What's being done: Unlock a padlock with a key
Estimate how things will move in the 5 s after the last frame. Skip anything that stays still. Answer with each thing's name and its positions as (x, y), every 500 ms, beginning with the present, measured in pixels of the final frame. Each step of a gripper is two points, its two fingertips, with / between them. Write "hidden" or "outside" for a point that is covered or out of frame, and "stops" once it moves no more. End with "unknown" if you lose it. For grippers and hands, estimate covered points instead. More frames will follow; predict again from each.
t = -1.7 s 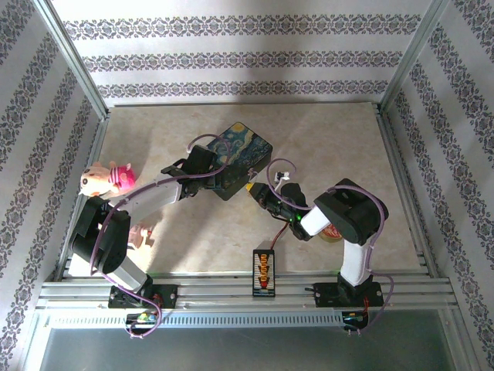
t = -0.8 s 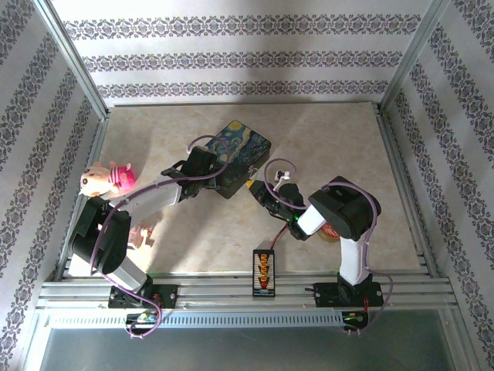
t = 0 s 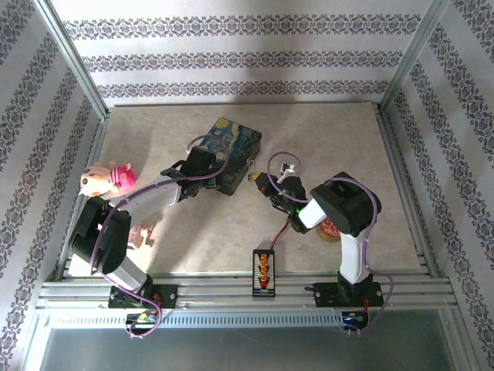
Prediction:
Starry Night tin box: (230, 155) (226, 154) (222, 154) (221, 154) (220, 154) (217, 152) (216, 151) (214, 151) (210, 151) stops
small brass padlock: (252, 173) (248, 172) (243, 171) (241, 170) (239, 171) stops
robot's left gripper: (199, 175)/(219, 175) (198, 175)/(218, 174) (198, 175)/(218, 174) (197, 175)/(218, 174) (194, 175)/(216, 173) (192, 174)/(212, 171) (191, 174)/(212, 171) (190, 174)/(210, 171) (179, 173)/(198, 168) (176, 176)/(201, 170) (177, 177)/(202, 170)
robot's right gripper: (258, 172)/(258, 172) (255, 168)/(255, 168) (246, 162)/(248, 164) (247, 167)/(250, 169) (237, 170)/(245, 172) (235, 166)/(244, 167) (237, 172)/(246, 173) (240, 170)/(249, 170) (247, 174)/(256, 174) (236, 169)/(246, 168) (235, 174)/(245, 172)

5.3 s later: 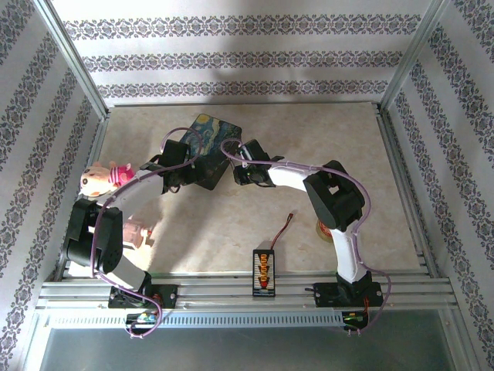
small brass padlock: (236, 171) (236, 171) (236, 170) (235, 169) (232, 168) (230, 167) (229, 165) stops
robot's right gripper: (238, 174)/(243, 173) (238, 173)/(242, 172) (238, 172)/(241, 172) (234, 171)/(237, 172) (232, 168)/(233, 168) (231, 167)/(234, 169) (230, 164)/(235, 166) (229, 167)/(235, 168) (230, 168)/(231, 169) (229, 168)/(230, 168) (226, 167)/(226, 167)

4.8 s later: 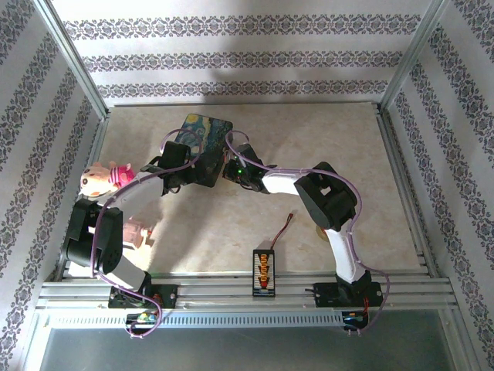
small brass padlock: (226, 165) (226, 163) (226, 160) (229, 158) (236, 160) (248, 173) (262, 188) (270, 196) (276, 199) stops
robot's left gripper: (177, 176)/(202, 169) (177, 176)/(202, 169) (177, 176)/(202, 169) (178, 176)/(202, 169) (178, 176)/(202, 169) (176, 180)/(201, 173) (173, 180)/(198, 173) (171, 180)/(196, 172) (169, 179)/(194, 171) (166, 181)/(191, 170) (167, 178)/(187, 165)
robot's right gripper: (227, 168)/(227, 168) (226, 164)/(226, 165) (226, 160)/(226, 160) (226, 157)/(226, 157) (233, 154)/(233, 155) (247, 164)/(247, 164) (259, 191)/(260, 191) (265, 196)/(265, 196) (273, 199)/(278, 201) (280, 192)/(288, 195) (261, 143)/(272, 145)

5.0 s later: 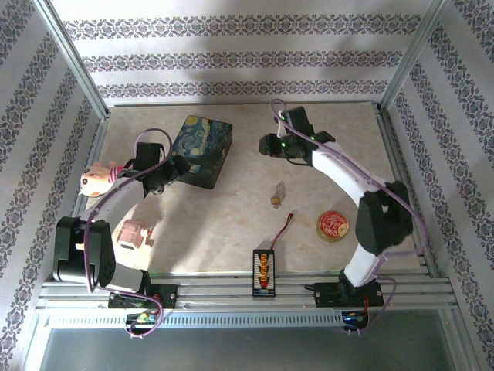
Starry Night tin box: (201, 151) (201, 151) (207, 153) (215, 154) (222, 156) (226, 158) stops
robot's left gripper: (167, 179)/(187, 165) (169, 176)/(185, 162) (174, 176)/(188, 164) (177, 163)/(188, 154) (191, 150)/(200, 142) (192, 153)/(208, 139) (142, 168)/(166, 157) (128, 178)/(156, 173) (139, 167)/(166, 166) (139, 166)/(167, 166) (149, 168)/(174, 169)
robot's right gripper: (262, 144)/(272, 146) (225, 106)/(238, 106) (221, 118)/(230, 119) (234, 128)/(240, 129) (251, 154)/(258, 155) (261, 161)/(275, 164) (311, 166)/(339, 171) (326, 182)/(355, 182) (320, 175)/(348, 174) (324, 168)/(350, 169) (324, 168)/(350, 169)

